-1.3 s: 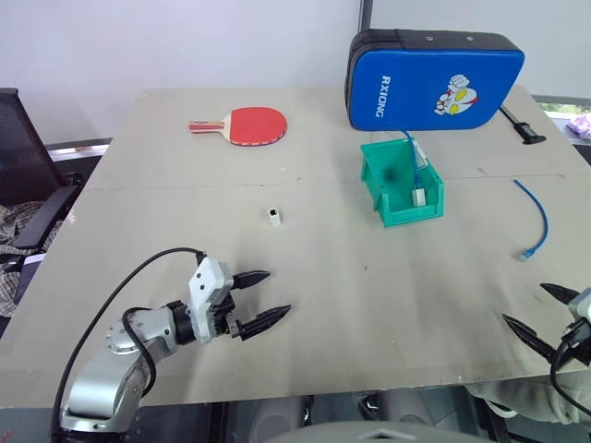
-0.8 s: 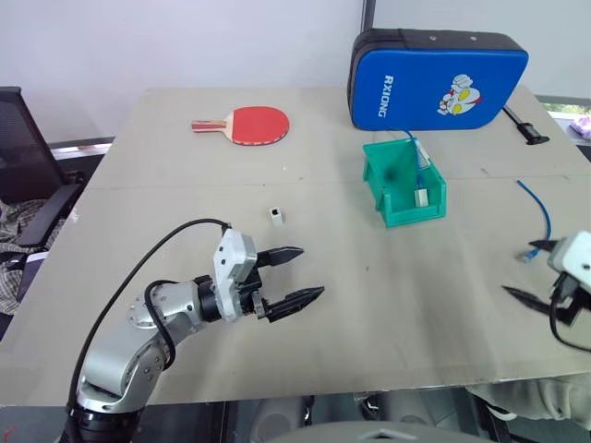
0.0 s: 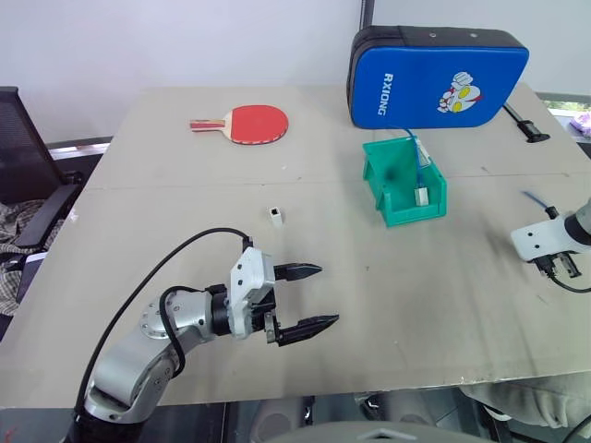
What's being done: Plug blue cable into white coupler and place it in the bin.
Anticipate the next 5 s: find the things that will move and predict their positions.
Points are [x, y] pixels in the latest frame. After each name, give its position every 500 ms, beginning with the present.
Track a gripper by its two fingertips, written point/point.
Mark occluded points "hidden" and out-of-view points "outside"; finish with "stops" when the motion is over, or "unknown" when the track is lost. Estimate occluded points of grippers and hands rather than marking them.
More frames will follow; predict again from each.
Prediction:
blue network cable: [549, 222] [456, 237] [406, 244] [406, 247] [407, 242] [407, 228] [408, 213] [409, 208] [417, 212] [427, 218] [428, 217]
left gripper: [322, 269]/[340, 317] [307, 254]/[327, 297] [318, 247]/[334, 280] [348, 246]/[357, 268] [360, 249]/[364, 256] [361, 245]/[364, 251] [361, 241]/[364, 245] [360, 238]/[363, 243] [356, 238]/[361, 248] [326, 221]/[339, 238] [308, 220]/[317, 233]
right gripper: [534, 242]/[526, 258] [420, 250]/[417, 257] [393, 255]/[384, 270] [443, 261]/[422, 289] [450, 262]/[427, 291] [422, 248]/[405, 267] [394, 234]/[384, 243] [380, 228]/[375, 232] [377, 229]/[373, 233] [380, 230]/[377, 234] [381, 231]/[377, 236]

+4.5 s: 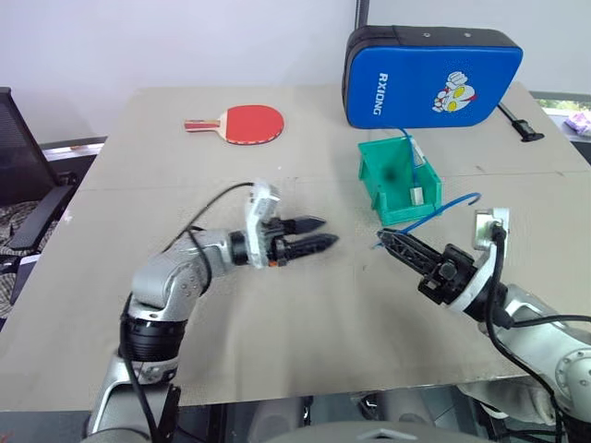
blue network cable: [427, 218] [428, 217] [430, 217] [393, 197] [368, 201] [365, 205] [355, 208] [410, 166] [481, 113] [454, 133] [417, 164]
white coupler: hidden hidden [283, 220] [331, 256] [347, 267] [344, 268] [344, 270] [374, 230] [412, 180] [411, 182] [398, 200]
left gripper: [326, 221]/[339, 238] [308, 220]/[317, 233] [289, 219]/[295, 227] [339, 256]/[342, 267] [353, 269]/[355, 279] [350, 269]/[353, 279] [351, 270]/[354, 280] [342, 252]/[351, 269] [330, 228]/[345, 256] [322, 227]/[342, 254] [302, 239]/[323, 265]
right gripper: [380, 230]/[377, 234] [381, 231]/[377, 236] [381, 232]/[378, 237] [355, 234]/[352, 243] [343, 245]/[339, 254] [341, 250]/[338, 260] [340, 256]/[339, 265] [377, 212]/[374, 220] [423, 157]/[418, 164] [440, 148]/[425, 159] [464, 185]/[438, 208]

